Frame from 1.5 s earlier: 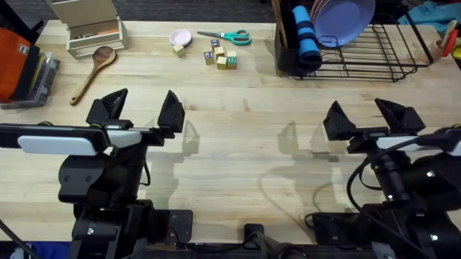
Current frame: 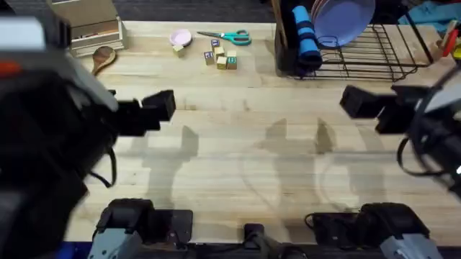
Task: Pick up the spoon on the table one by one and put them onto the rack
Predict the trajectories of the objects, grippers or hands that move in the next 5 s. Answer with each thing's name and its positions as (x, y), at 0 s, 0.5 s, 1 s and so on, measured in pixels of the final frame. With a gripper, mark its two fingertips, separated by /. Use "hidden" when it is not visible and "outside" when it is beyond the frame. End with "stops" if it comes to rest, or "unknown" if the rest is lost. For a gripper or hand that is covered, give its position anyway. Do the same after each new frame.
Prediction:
robot's left gripper: (115, 90)/(159, 90) (125, 63)/(168, 64) (135, 65)/(174, 65) (81, 58)/(123, 50) (6, 44)/(53, 28) (35, 60)/(74, 49) (54, 65)/(88, 57) (71, 70)/(101, 64) (83, 73)/(102, 69) (93, 70)/(94, 70) (96, 71)/(96, 71)
robot's right gripper: (353, 82)/(396, 84) (359, 43)/(404, 46) (353, 33)/(396, 37) (355, 25)/(398, 29) stops

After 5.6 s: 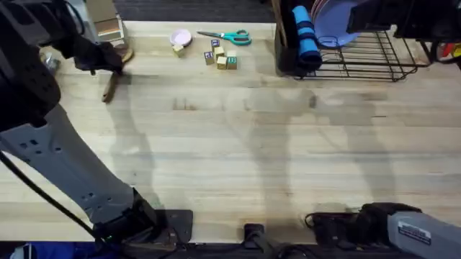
wooden spoon: (117, 72) (136, 52) (183, 34) (237, 22) (251, 5) (267, 2) (288, 3) (304, 7) (307, 16) (304, 24) (299, 23)
robot's left gripper: (117, 67)/(117, 67) (137, 49)/(137, 49) (181, 29)/(181, 29) (240, 16)/(241, 16) outside outside outside outside (318, 7)/(318, 7) (306, 26)/(306, 26) (298, 24)/(322, 28)

